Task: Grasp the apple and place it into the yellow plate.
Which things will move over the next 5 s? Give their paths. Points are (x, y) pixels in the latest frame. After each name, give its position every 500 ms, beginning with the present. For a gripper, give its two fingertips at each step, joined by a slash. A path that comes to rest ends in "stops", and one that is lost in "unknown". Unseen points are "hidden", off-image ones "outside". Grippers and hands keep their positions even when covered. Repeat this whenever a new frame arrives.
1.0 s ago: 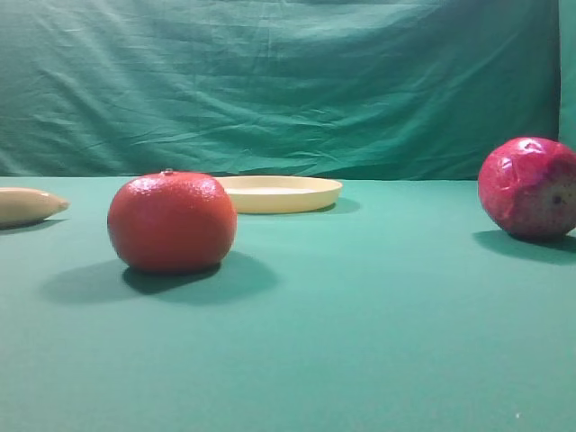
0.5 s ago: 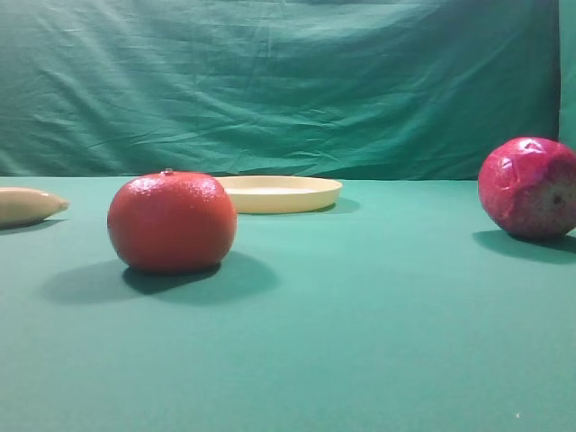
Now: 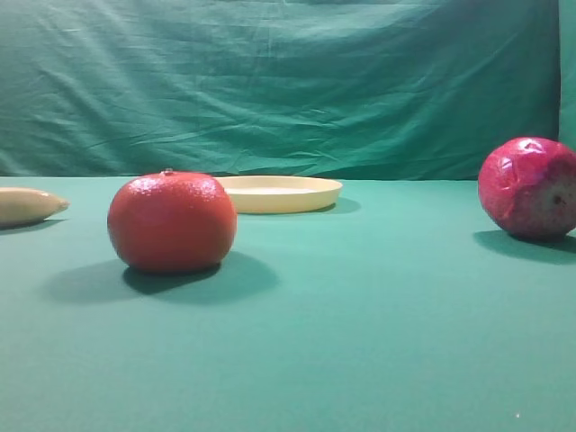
red apple: (530, 188) (530, 188) (530, 188) (530, 188) (530, 188) (530, 188) (530, 188) (532, 188) (509, 160) (399, 95) (301, 102)
black robot gripper: outside outside outside outside outside (523, 32)/(542, 36) (479, 73)/(558, 71) (467, 156)/(571, 145) (453, 180)/(554, 161) (353, 111)/(439, 102) (259, 103)/(334, 104)

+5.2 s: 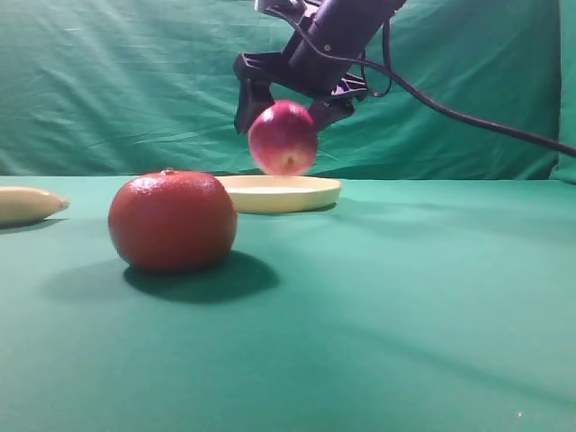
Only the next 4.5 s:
red apple: (283, 139) (269, 162) (256, 164) (272, 165) (293, 166) (308, 168) stops

